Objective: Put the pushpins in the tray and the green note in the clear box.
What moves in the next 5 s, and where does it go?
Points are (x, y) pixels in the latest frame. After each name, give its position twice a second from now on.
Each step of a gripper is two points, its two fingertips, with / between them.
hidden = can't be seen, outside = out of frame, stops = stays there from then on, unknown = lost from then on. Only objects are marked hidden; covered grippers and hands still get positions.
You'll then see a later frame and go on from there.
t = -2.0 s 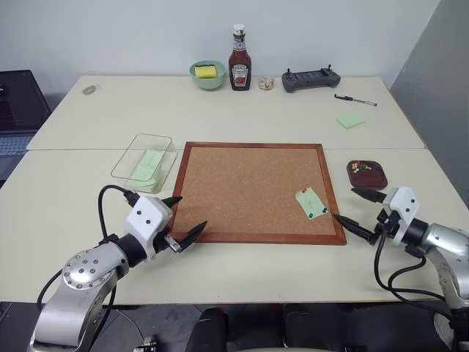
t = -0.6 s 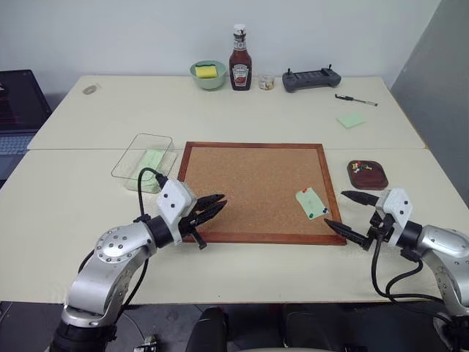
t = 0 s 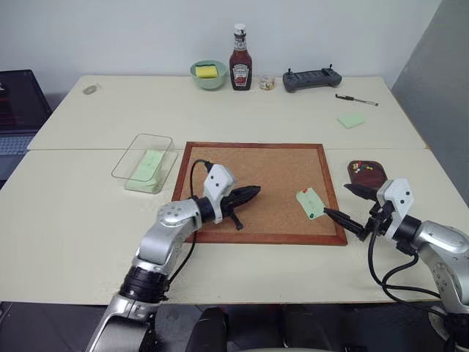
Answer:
red pushpin: (304, 191) (305, 191) (307, 191) (307, 191) (307, 189) (315, 180) hidden hidden (368, 178) (366, 177) hidden
left gripper: (261, 187)/(261, 188) (267, 190)/(267, 191) stops
right gripper: (344, 186)/(323, 209) (326, 180)/(307, 202) (314, 181)/(300, 198) (308, 188)/(304, 193) (306, 186)/(305, 189) (314, 177)/(312, 180) (344, 171)/(343, 174) (367, 175)/(366, 178) (381, 167)/(369, 183) (342, 193)/(331, 210) (330, 201)/(322, 214)

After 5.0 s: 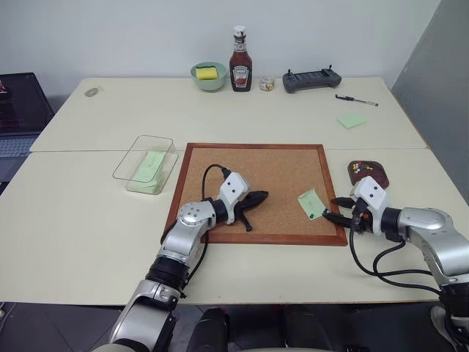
blue pushpin: (325, 210) (325, 210) (336, 198) (350, 183) (364, 177) stops
green pushpin: (311, 216) (311, 216) (311, 216) (311, 216) (309, 215) (309, 215) (309, 215) (309, 215) (309, 215) (309, 213) (310, 205)
green note: (313, 204) (313, 204) (312, 204) (311, 204) (309, 204) (309, 204) (309, 204) (309, 204) (309, 204) (309, 202) (308, 194)
right gripper: (330, 201)/(322, 214) (323, 209)/(322, 211) (335, 197)/(333, 199) (350, 181)/(348, 183) (365, 175)/(363, 178) (370, 170)/(361, 181) (354, 182)/(340, 199) (331, 198)/(315, 220) (316, 206)/(307, 220) (309, 212)/(306, 216) (309, 203)/(306, 208)

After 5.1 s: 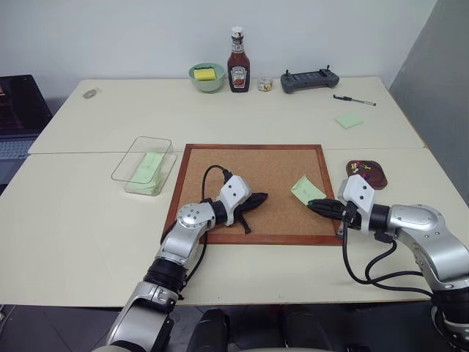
green pushpin: (310, 203) (300, 197) (292, 189) (288, 185) (287, 183) (287, 183) (287, 178) (295, 170) (332, 164) (366, 177) hidden
green note: (308, 192) (297, 187) (289, 178) (286, 173) (285, 170) (286, 167) (285, 165) (279, 163) (272, 162) stops
left gripper: (268, 194)/(268, 195) (255, 202)/(262, 211) (263, 187)/(276, 191) (283, 174)/(290, 168) (293, 161)/(298, 155) (295, 159)/(296, 157) (295, 159)/(295, 158) (288, 156)/(289, 154) (280, 155)/(281, 153) stops
right gripper: (309, 202)/(306, 206) (298, 196)/(296, 200) (290, 187)/(288, 192) (287, 183)/(285, 188) (285, 181)/(283, 186) (286, 180)/(283, 185) (285, 176)/(283, 180) (294, 168)/(291, 172) (331, 162)/(328, 166) (366, 175)/(363, 178) (374, 162)/(362, 173)

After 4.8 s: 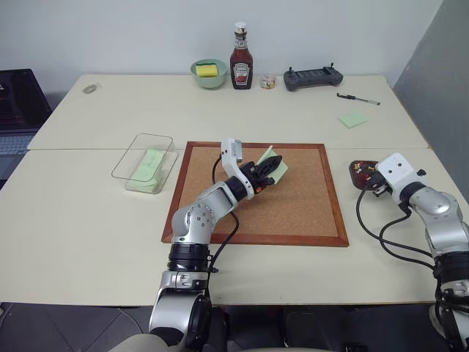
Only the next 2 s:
green note: (272, 165) (269, 164) (175, 140) (133, 147) (142, 162)
left gripper: (281, 157)/(282, 155) (278, 156)/(279, 155) (185, 133)/(186, 133) (141, 141)/(143, 142) (126, 139)/(150, 140)
right gripper: (366, 175)/(363, 178) (385, 144)/(360, 166) (291, 148)/(277, 177) (250, 155)/(240, 185) (239, 153)/(231, 185)

